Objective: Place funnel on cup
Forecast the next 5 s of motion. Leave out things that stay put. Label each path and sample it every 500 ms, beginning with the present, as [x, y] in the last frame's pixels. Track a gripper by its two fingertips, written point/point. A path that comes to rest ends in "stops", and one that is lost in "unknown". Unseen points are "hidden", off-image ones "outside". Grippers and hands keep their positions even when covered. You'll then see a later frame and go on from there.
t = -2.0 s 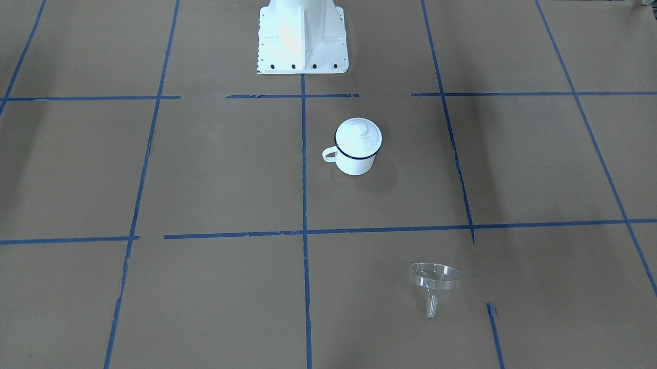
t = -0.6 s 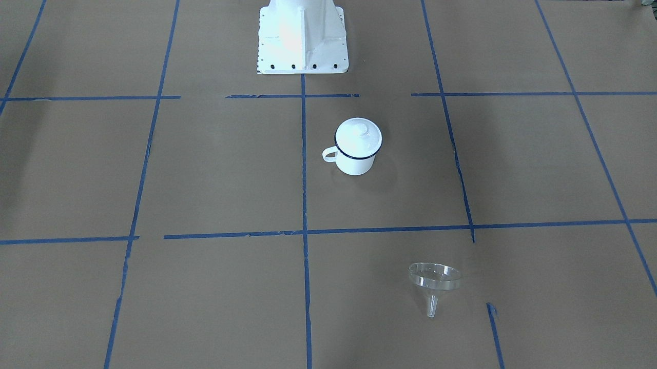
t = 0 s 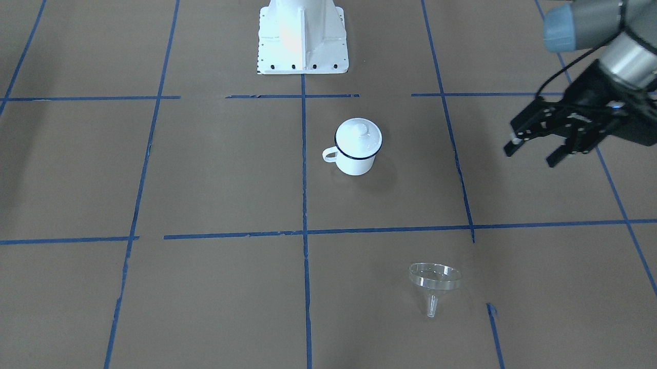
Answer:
white round lid: [358, 135] [358, 135] [358, 135] [358, 135] [358, 135] [359, 133] [359, 131] [372, 127] [413, 121] [438, 134] [433, 173]
robot's left gripper: [545, 165]/[504, 154] [417, 143]/[379, 149] [379, 130]/[343, 139] [376, 130]/[340, 139] [376, 130]/[341, 139] [370, 133]/[346, 139] [366, 131]/[352, 135] [374, 121]/[359, 124] [424, 109]/[408, 110] [451, 127]/[435, 128] [443, 172]/[429, 173]

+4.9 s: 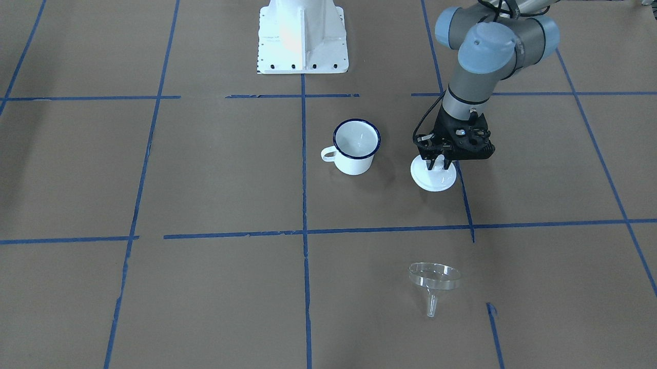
robot's left gripper: [444, 167]/[430, 168] [440, 176]/[427, 176] [442, 174]/[423, 175] [434, 163]/[400, 168] [418, 184]/[400, 197] [421, 214]/[419, 232] [440, 260]/[445, 283] [445, 279]/[452, 304] [442, 289]/[445, 304] [443, 298]/[443, 299] [432, 291]/[432, 291]

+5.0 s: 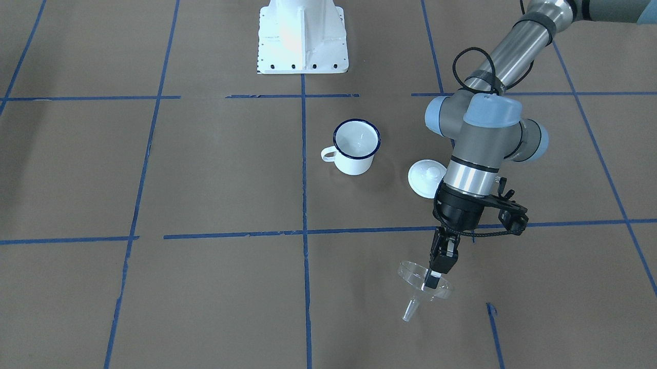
clear funnel: [422, 285] [410, 219] [398, 153] [387, 102] [375, 112] [363, 121] [359, 127] [359, 131] stops
robot's left gripper: [430, 288]/[430, 289] [398, 218]/[398, 219] [385, 130]/[384, 131] [373, 98]/[372, 99] [352, 117]/[351, 118] [342, 129]/[341, 130] [338, 140]/[337, 140] [339, 143]/[338, 144] [340, 147]/[339, 147] [349, 140]/[331, 151] [399, 124]/[358, 132]

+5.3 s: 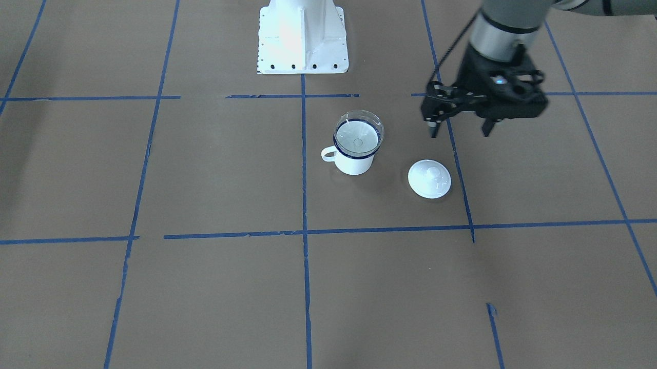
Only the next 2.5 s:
robot's left gripper: [482, 134]/[434, 135] outside/[633, 135] outside outside outside outside

